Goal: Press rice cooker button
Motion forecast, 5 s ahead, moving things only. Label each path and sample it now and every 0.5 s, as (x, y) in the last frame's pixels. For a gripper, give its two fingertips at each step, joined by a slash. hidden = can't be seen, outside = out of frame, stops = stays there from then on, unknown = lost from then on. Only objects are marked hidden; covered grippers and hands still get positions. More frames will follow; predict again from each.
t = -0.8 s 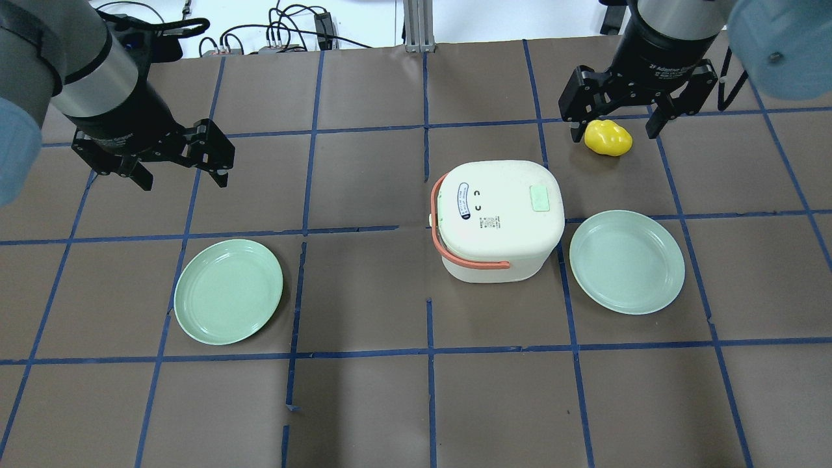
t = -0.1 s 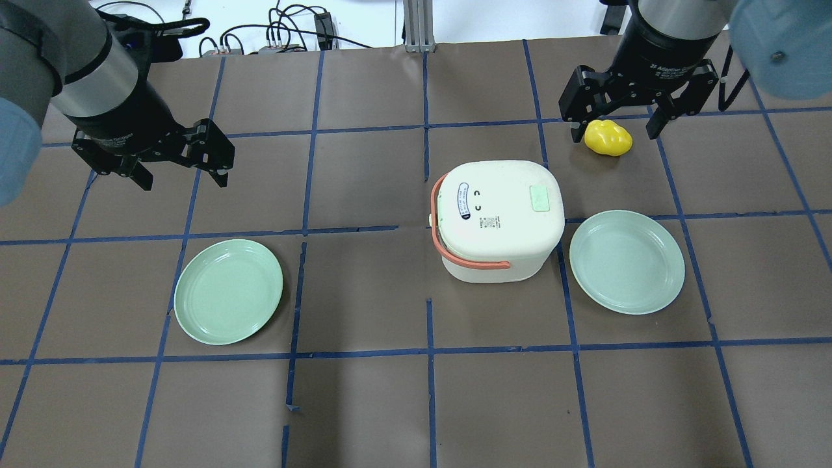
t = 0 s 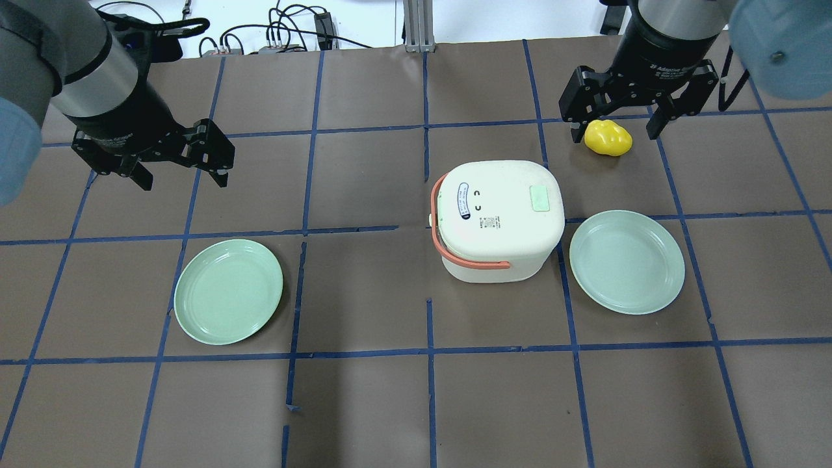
robot's right gripper: (578, 137)/(648, 134) (578, 137)/(647, 134) (585, 140)/(624, 139) (582, 145)/(582, 145) (558, 160)/(558, 160) (541, 168)/(541, 168) (540, 179)/(541, 179) (540, 189)/(540, 189) stops

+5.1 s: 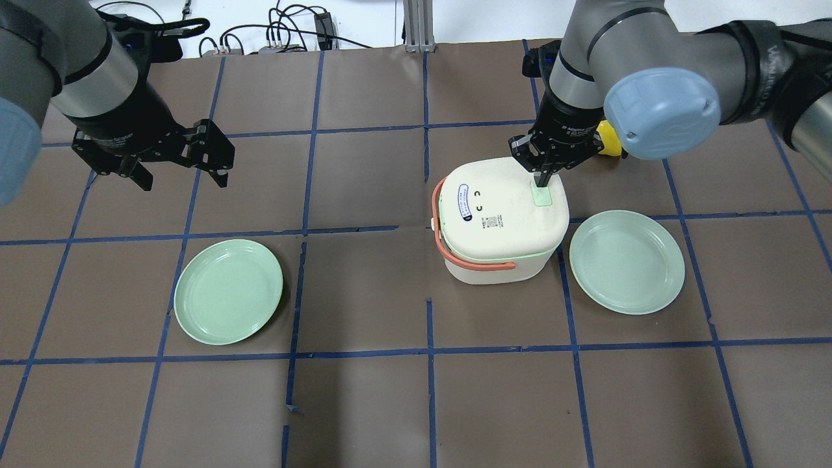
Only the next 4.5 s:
white rice cooker lid: (503, 208) (491, 188) (454, 179) stops
robot's right gripper: (541, 182)/(542, 182) (555, 153)/(565, 152) (582, 137)/(591, 136) (618, 122)/(627, 122) (623, 102)/(646, 99) (601, 100)/(668, 94) (598, 105)/(668, 98) (581, 110)/(650, 101) stops

